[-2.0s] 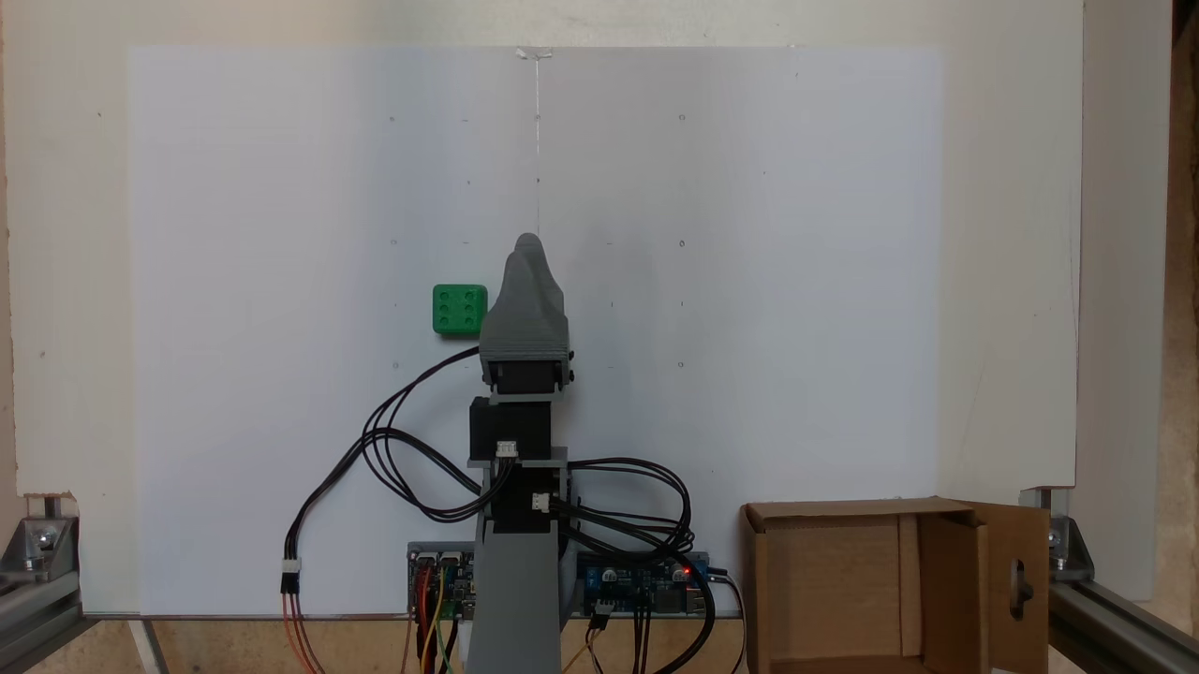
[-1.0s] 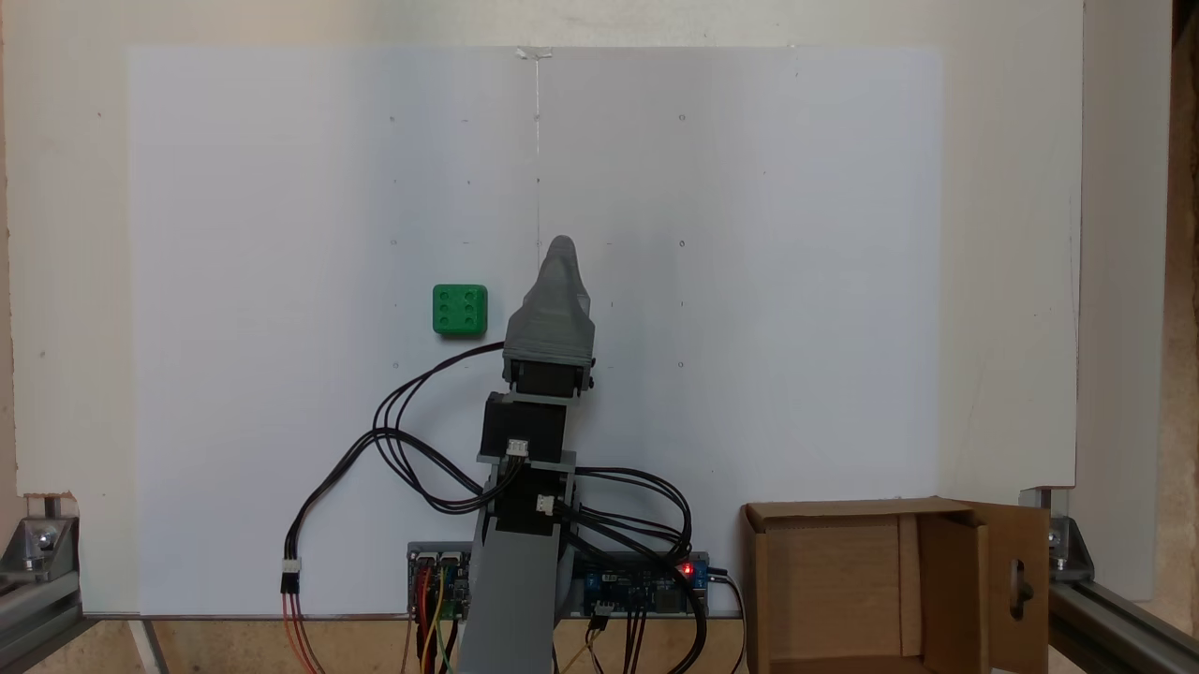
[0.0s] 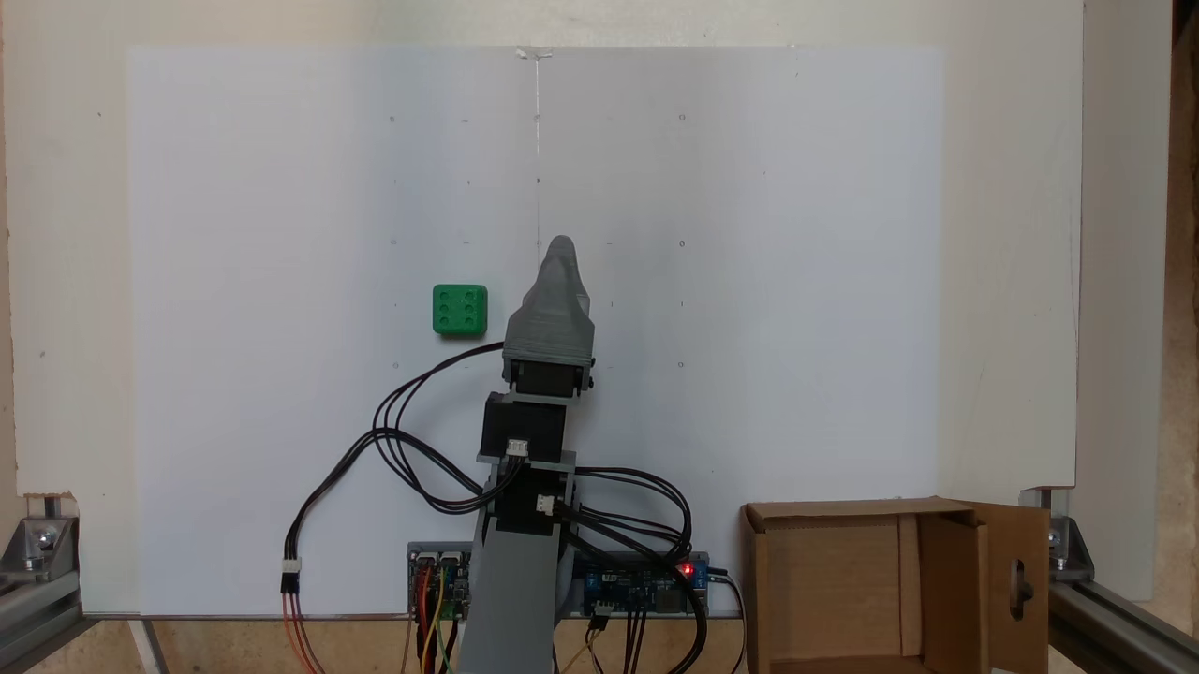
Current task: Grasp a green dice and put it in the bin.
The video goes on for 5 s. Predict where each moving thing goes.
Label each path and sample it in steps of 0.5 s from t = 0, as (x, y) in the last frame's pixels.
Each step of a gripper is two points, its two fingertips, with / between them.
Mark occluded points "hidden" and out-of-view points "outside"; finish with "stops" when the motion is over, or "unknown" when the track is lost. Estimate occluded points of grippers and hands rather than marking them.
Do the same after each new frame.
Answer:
gripper: (554, 273)/(557, 260) (552, 214)/(554, 228) (549, 201)/(547, 257) (503, 263)/(504, 337) (449, 257)/(450, 337) (438, 252)/(436, 332) (438, 251)/(434, 330) (445, 256)/(441, 333) (441, 257)/(438, 332) stops

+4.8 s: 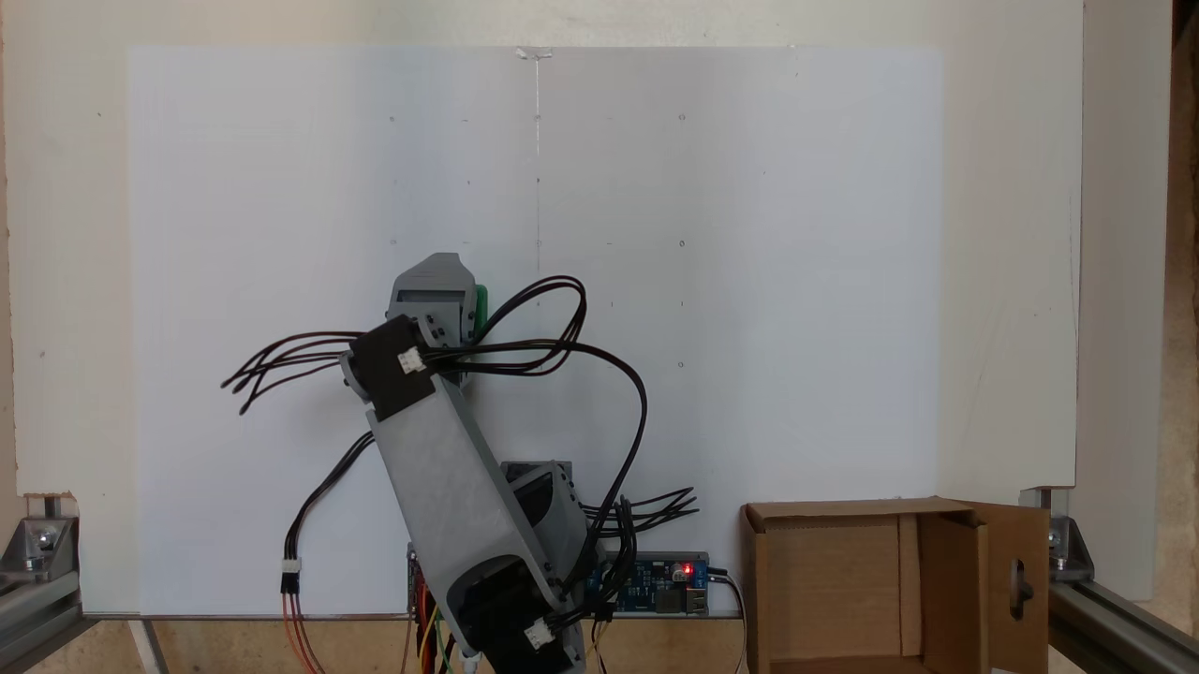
green dice: (459, 309) hidden hidden hidden hidden hidden hidden hidden (727, 414) (770, 458) (824, 513)
gripper: (441, 254)/(439, 325) (445, 253)/(443, 322) (462, 251)/(456, 320) (468, 257)/(460, 324) (466, 262)/(460, 321) (464, 284)/(460, 319) (485, 264)/(475, 301) (558, 250)/(537, 287) (748, 347)/(714, 374) (867, 507)/(822, 514) (902, 588)/(860, 588)

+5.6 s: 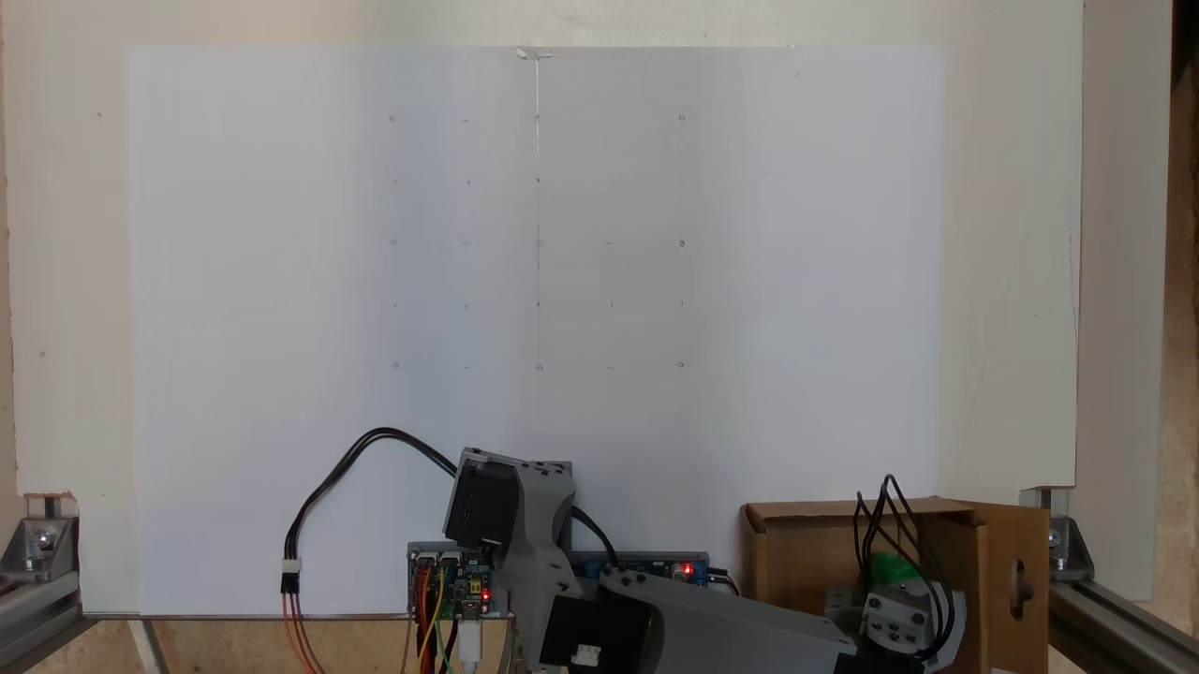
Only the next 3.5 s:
gripper: (982, 608)/(903, 604) (1036, 478)/(944, 489) (805, 113)/(757, 179) (491, 98)/(505, 160) (519, 138)/(529, 164) (517, 183)/(527, 188) (519, 237)/(529, 227) (520, 265)/(530, 253)

